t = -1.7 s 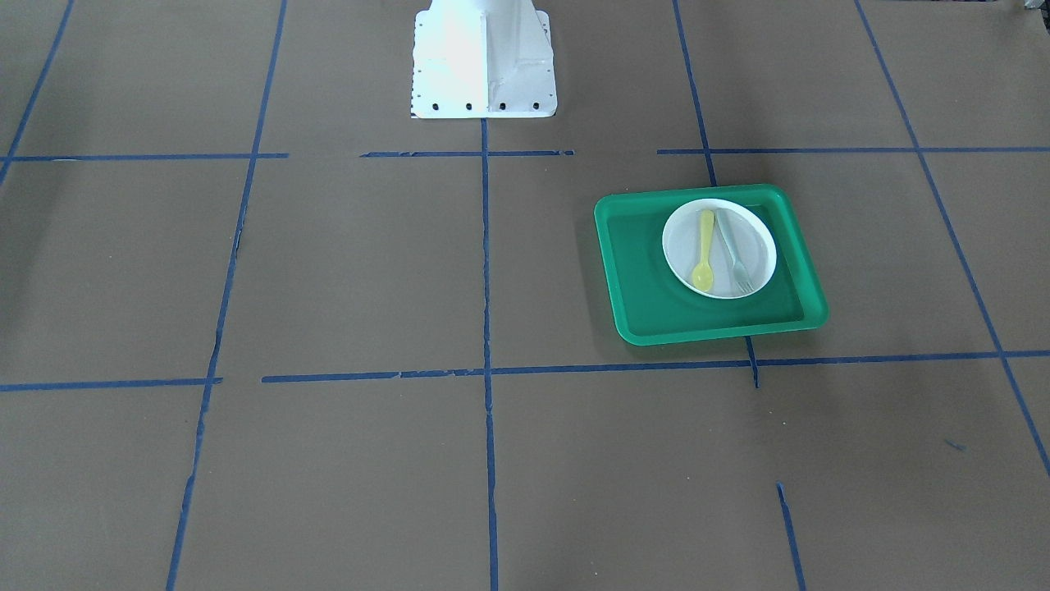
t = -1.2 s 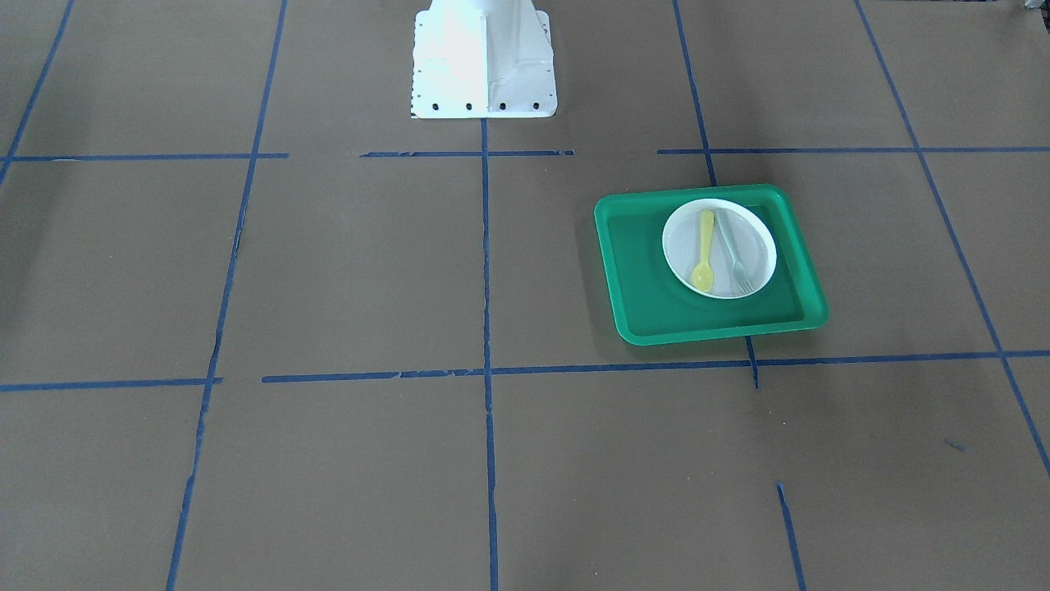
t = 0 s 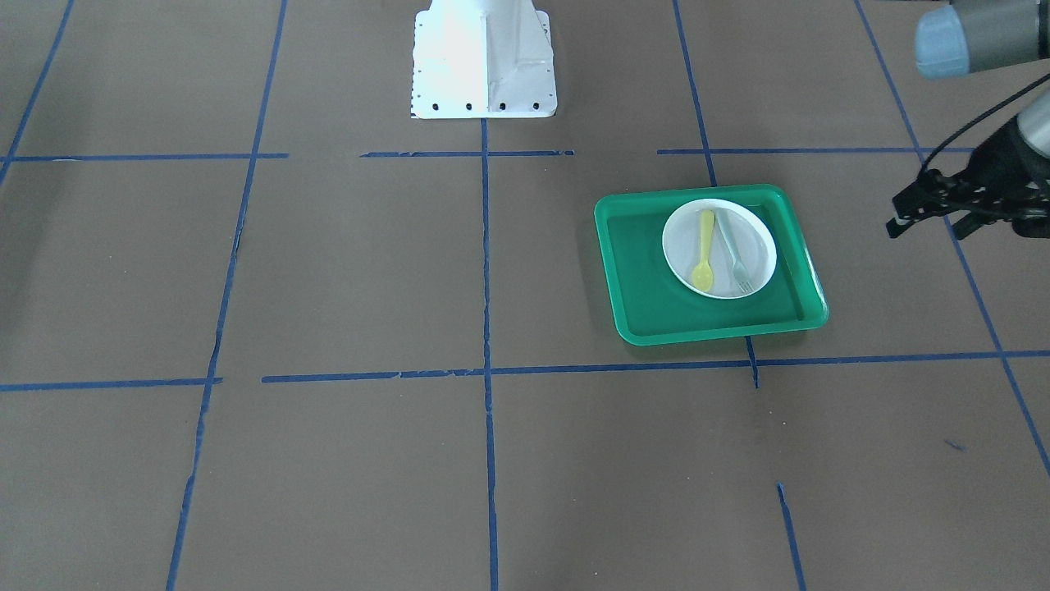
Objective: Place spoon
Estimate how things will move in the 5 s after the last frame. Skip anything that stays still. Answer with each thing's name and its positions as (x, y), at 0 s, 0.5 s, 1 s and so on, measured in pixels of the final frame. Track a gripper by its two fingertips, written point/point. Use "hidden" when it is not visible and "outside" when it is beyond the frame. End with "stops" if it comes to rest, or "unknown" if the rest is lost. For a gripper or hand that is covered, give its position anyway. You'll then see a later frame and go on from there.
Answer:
yellow plastic spoon: (704, 253) (704, 253) (704, 253) (704, 253) (704, 253) (704, 252) (710, 248) (716, 244) (732, 237) (704, 242) (672, 248)
robot's left gripper: (953, 235)/(891, 232) (799, 234)/(742, 238) (743, 251)/(691, 255) (726, 255)/(683, 259) (717, 256)/(682, 259) (708, 257)/(687, 259) (703, 256)/(695, 256) (715, 247)/(707, 248) (730, 236)/(721, 236) (686, 248)/(676, 249) (657, 260)/(648, 261)

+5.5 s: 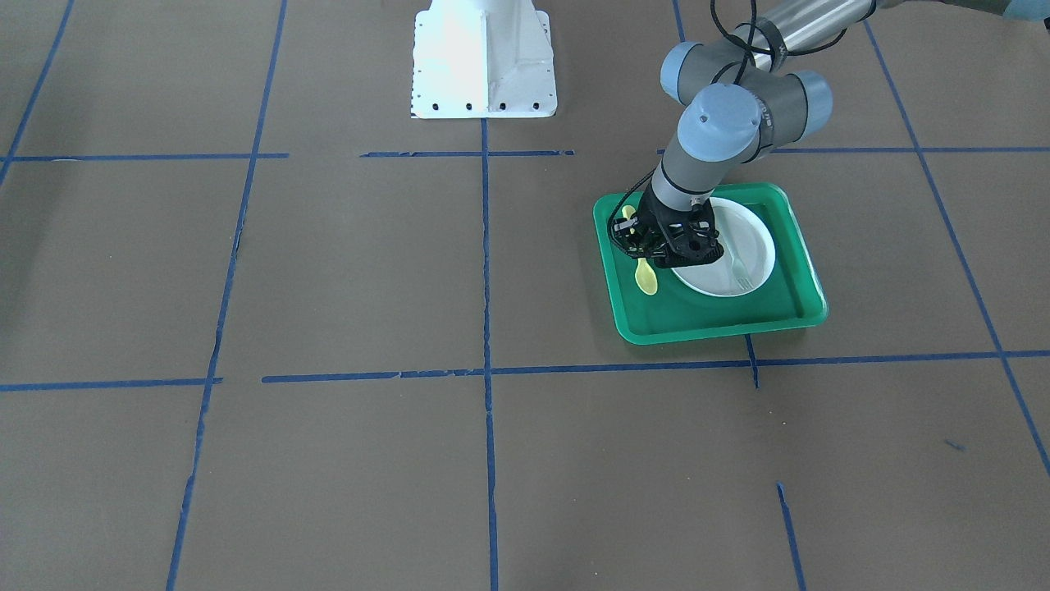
robot's left gripper: (641, 258)/(633, 258) (641, 257)/(632, 257) (648, 256)/(625, 258) (662, 256)/(634, 257) (744, 247)/(682, 245) (928, 260)/(851, 255) outside outside stops

